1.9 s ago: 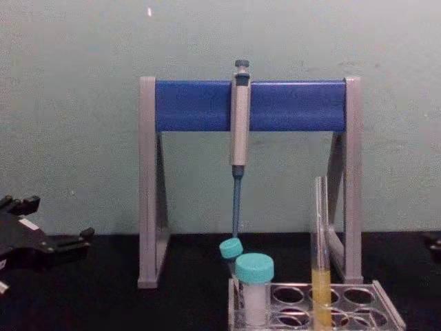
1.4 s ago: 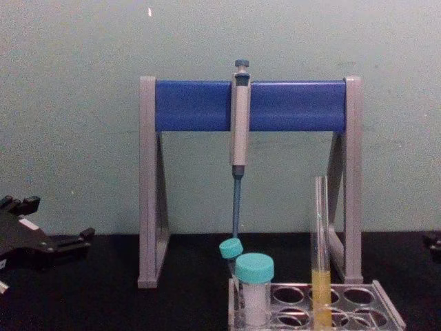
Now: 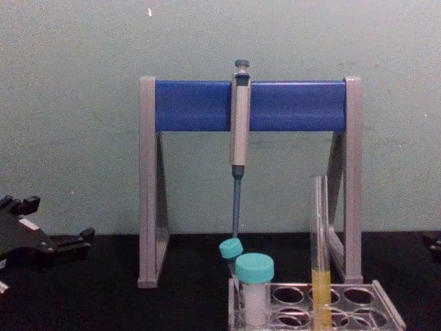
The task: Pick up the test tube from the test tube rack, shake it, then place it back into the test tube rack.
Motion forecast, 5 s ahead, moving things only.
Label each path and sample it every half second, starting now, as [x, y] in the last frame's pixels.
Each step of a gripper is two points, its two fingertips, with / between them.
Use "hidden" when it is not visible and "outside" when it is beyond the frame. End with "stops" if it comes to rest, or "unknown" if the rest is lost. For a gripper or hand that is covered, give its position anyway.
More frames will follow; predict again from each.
robot's right gripper: [429, 237]/outside [429, 235]/outside [417, 239]/outside [376, 244]/[423, 220] [340, 249]/[381, 227] [314, 233]/[352, 219] [301, 231]/[337, 219] [291, 231]/[327, 219] [290, 230]/[327, 219] [295, 228]/[322, 220] [306, 226]/[315, 223]

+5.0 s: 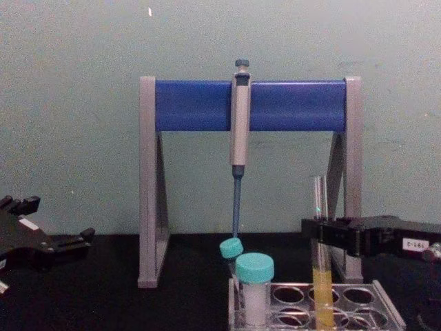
glass test tube with yellow liquid: [321, 258] [321, 258] [321, 253] [325, 241] [330, 219] [334, 197] [343, 179] [378, 189] [350, 206] [315, 188] [322, 173]
robot's right gripper: [306, 226]/[315, 223] [306, 226]/[315, 223] [307, 220]/[316, 217] [311, 204]/[319, 200] [318, 170]/[326, 166] [322, 143]/[331, 140] [331, 143]/[340, 139] [364, 153]/[373, 148] [335, 166]/[343, 160] [298, 151]/[307, 146] [312, 138]/[322, 134]

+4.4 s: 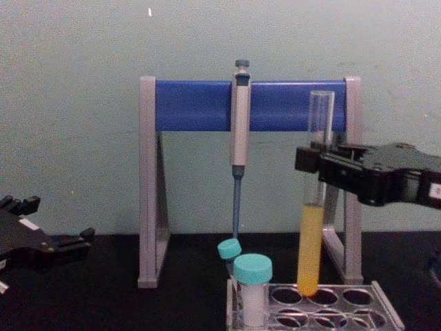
glass test tube with yellow liquid: [314, 192] [317, 172] [344, 177] [366, 184] [348, 198] [313, 190] [322, 181] [331, 176] [352, 177] [373, 197] [326, 199]
robot's right gripper: [301, 155]/[310, 150] [305, 139]/[316, 135] [331, 142]/[342, 138] [358, 148]/[369, 145] [334, 163]/[345, 158] [294, 153]/[304, 149] [306, 140]/[317, 137] [321, 142]/[332, 139] [341, 143]/[352, 140] [362, 159]/[373, 155] [313, 162]/[324, 158]

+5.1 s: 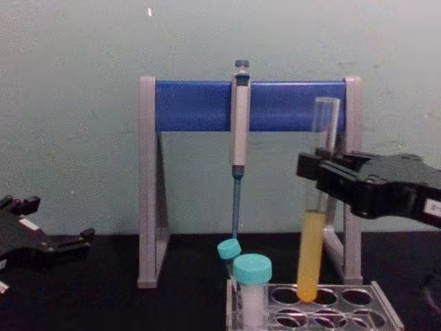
glass test tube with yellow liquid: [316, 199] [322, 184] [332, 174] [337, 174] [337, 173] [339, 174] [335, 193] [332, 208] [330, 227] [329, 243] [327, 252]
robot's right gripper: [303, 160]/[314, 156] [297, 142]/[308, 138] [323, 142]/[334, 138] [327, 140]/[339, 136] [327, 139]/[338, 136] [329, 136]/[341, 133] [326, 158]/[337, 155] [321, 172]/[332, 168] [319, 190]/[330, 186] [318, 210]/[329, 205] [316, 219]/[327, 215]

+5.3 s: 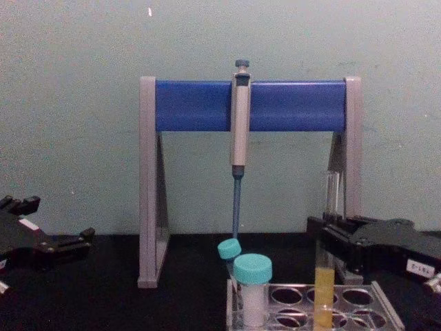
glass test tube with yellow liquid: [325, 256] [325, 259] [325, 259] [321, 259] [315, 259] stops
robot's right gripper: [313, 223]/[324, 219] [313, 229]/[324, 225] [312, 229]/[323, 225] [307, 231]/[327, 223] [295, 235]/[337, 218] [293, 236]/[340, 218] [315, 226]/[362, 209] [393, 232]/outside [405, 274]/outside [395, 310]/outside [393, 313]/outside

